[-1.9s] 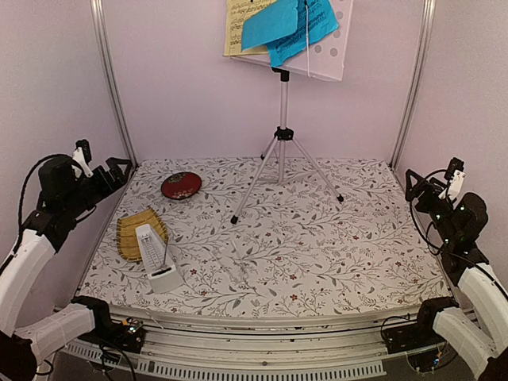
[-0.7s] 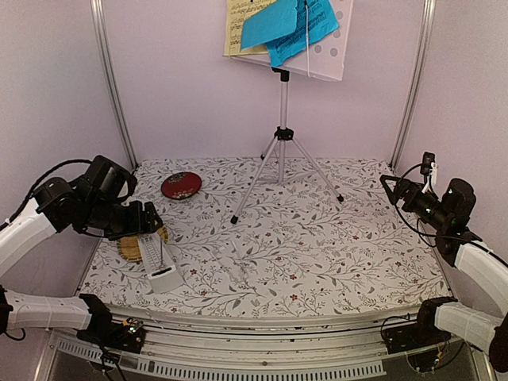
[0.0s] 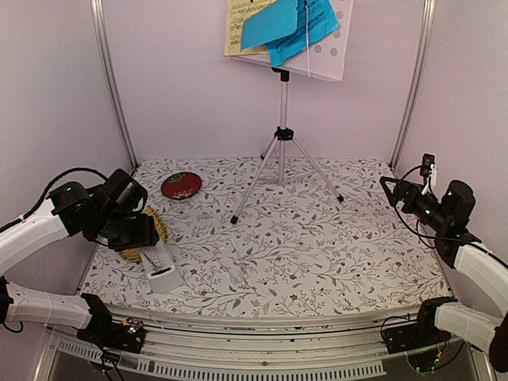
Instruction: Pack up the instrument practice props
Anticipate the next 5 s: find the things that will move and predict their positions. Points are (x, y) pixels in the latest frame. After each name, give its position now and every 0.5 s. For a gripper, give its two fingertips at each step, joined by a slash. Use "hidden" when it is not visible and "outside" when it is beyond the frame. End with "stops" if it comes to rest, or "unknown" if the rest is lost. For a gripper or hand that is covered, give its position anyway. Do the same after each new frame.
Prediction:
white metronome: (160, 260) (160, 259) (160, 257) (160, 256) (160, 256) (161, 256) (161, 256) (166, 258) (202, 253) (239, 245) (248, 242)
clear plastic metronome cover: (230, 262) (230, 262) (230, 262) (230, 262) (230, 262) (230, 262) (231, 263) (237, 264) (283, 254) (323, 247) (322, 249)
robot's left gripper: (137, 242)/(158, 239) (138, 239)/(160, 237) (139, 235)/(167, 234) (139, 229)/(165, 227) (142, 229)/(161, 228) (142, 229)/(161, 228) (142, 229)/(160, 228) (138, 230)/(156, 229) (184, 222)/(201, 226) (234, 209)/(251, 216) (244, 209)/(260, 217)
robot's right gripper: (382, 179)/(398, 182) (382, 180)/(398, 183) (316, 209)/(336, 206) (254, 241)/(274, 234) (242, 251)/(260, 244) (234, 250)/(246, 244) (231, 253)/(238, 250) (235, 253)/(237, 252) (277, 238)/(278, 238) (331, 231)/(332, 231) (326, 234)/(327, 234)

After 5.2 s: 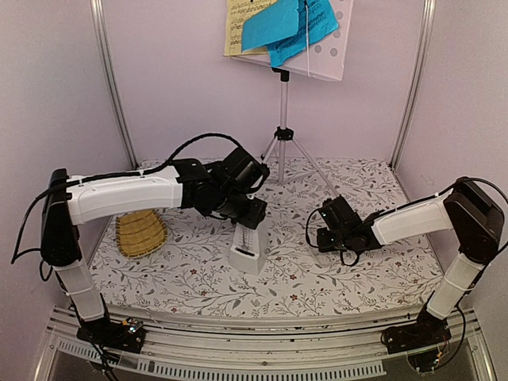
robot's left gripper: (246, 209)/(262, 217) (246, 200)/(272, 212) (201, 200)/(231, 204) (210, 226)/(226, 225) (225, 233)/(236, 234) (225, 233)/(237, 234) (227, 227)/(238, 228) (228, 224)/(239, 225) (229, 222)/(240, 223) (232, 218)/(242, 219) (228, 216)/(239, 217)
robot's right gripper: (325, 238)/(326, 237) (318, 240)/(330, 239) (307, 225)/(335, 223) (294, 218)/(313, 210) (288, 226)/(299, 206) (255, 225)/(266, 200) (245, 229)/(256, 204) (241, 232)/(251, 208) (241, 232)/(251, 211) (241, 230)/(252, 211) (246, 234)/(255, 217)

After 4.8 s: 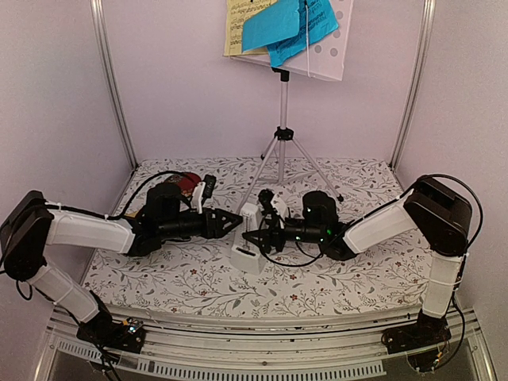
robot's left gripper: (231, 218)/(241, 220) (226, 211)/(237, 213) (224, 212)/(235, 213) (224, 212)/(235, 213) (224, 212)/(235, 213) (223, 212)/(234, 214) (222, 213)/(234, 215) (222, 214)/(234, 215) (219, 213)/(232, 216) (216, 209)/(237, 221) (233, 216)/(252, 237)
robot's right gripper: (244, 234)/(255, 217) (246, 233)/(256, 218) (247, 233)/(257, 218) (248, 233)/(258, 218) (249, 233)/(259, 218) (250, 235)/(261, 219) (251, 233)/(261, 219) (250, 233)/(260, 219) (246, 235)/(261, 217) (274, 220)/(290, 198) (322, 203)/(342, 189)

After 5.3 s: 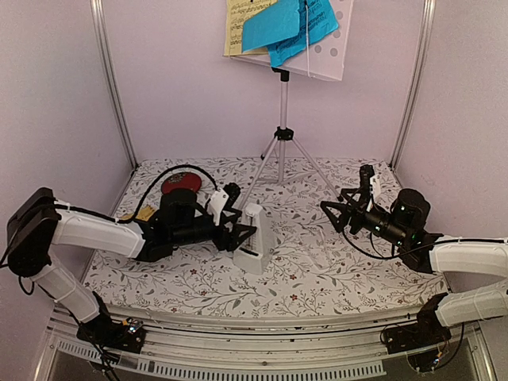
clear plastic metronome cover: (319, 251) (319, 251) (319, 251) (319, 251) (319, 251) (319, 251) (319, 251) (319, 251) (319, 251) (321, 249) (311, 259)
robot's left gripper: (241, 214)/(255, 230) (245, 218)/(253, 227) (232, 213)/(248, 226) (231, 239)/(241, 243) (235, 241)/(245, 245) (242, 251)/(252, 255) (238, 240)/(252, 249) (220, 216)/(238, 226) (219, 217)/(237, 228) (213, 211)/(232, 221) (206, 185)/(221, 195)
robot's right gripper: (322, 204)/(342, 191) (320, 206)/(340, 195) (320, 206)/(339, 197) (293, 231)/(301, 231) (279, 236)/(285, 237) (273, 233)/(279, 234) (283, 226)/(295, 227) (324, 241)/(337, 242) (324, 250)/(332, 251) (329, 246)/(330, 246) (308, 219)/(309, 219)

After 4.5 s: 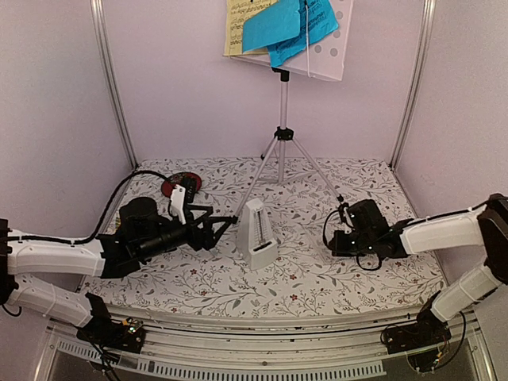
clear plastic metronome cover: (323, 248) (310, 260) (297, 272) (287, 280) (288, 279) (288, 279) (293, 246) (299, 186) (302, 162) (305, 163) (307, 169)
robot's left gripper: (212, 210)/(231, 220) (205, 184)/(219, 195) (240, 232)/(244, 242) (259, 257)/(260, 267) (262, 270)/(262, 275) (262, 275)/(262, 275) (269, 255)/(269, 255) (274, 195)/(274, 195) (278, 177)/(279, 177) (282, 179)/(282, 179) (281, 179)/(283, 181)
robot's right gripper: (331, 244)/(331, 244) (305, 223)/(306, 223) (294, 271)/(294, 271) (291, 279)/(291, 278) (289, 277)/(289, 277) (288, 277)/(288, 276) (308, 218)/(316, 216) (332, 170)/(337, 168) (312, 166)/(314, 165) (304, 155)/(304, 154) (303, 154)/(303, 153)

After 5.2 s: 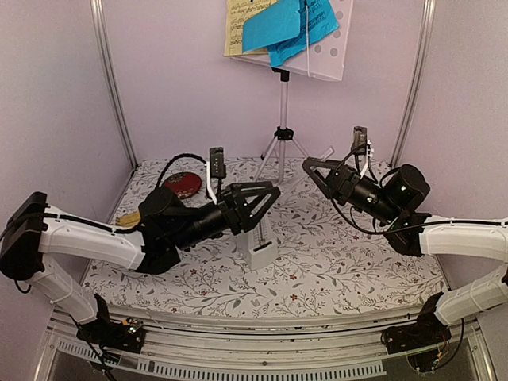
clear plastic metronome cover: (307, 171) (310, 222) (307, 224) (295, 226) (282, 228) (273, 231) (270, 230) (268, 229) stops
robot's left gripper: (271, 184)/(279, 190) (247, 237)/(262, 240) (250, 248)/(268, 249) (239, 241)/(258, 244) (209, 215)/(227, 215) (206, 215)/(224, 214) stops
robot's right gripper: (304, 163)/(307, 161) (303, 216)/(314, 210) (301, 217)/(313, 211) (294, 221)/(307, 213) (270, 224)/(283, 213) (264, 226)/(278, 216) (262, 225)/(277, 215) (261, 226)/(276, 215) stops

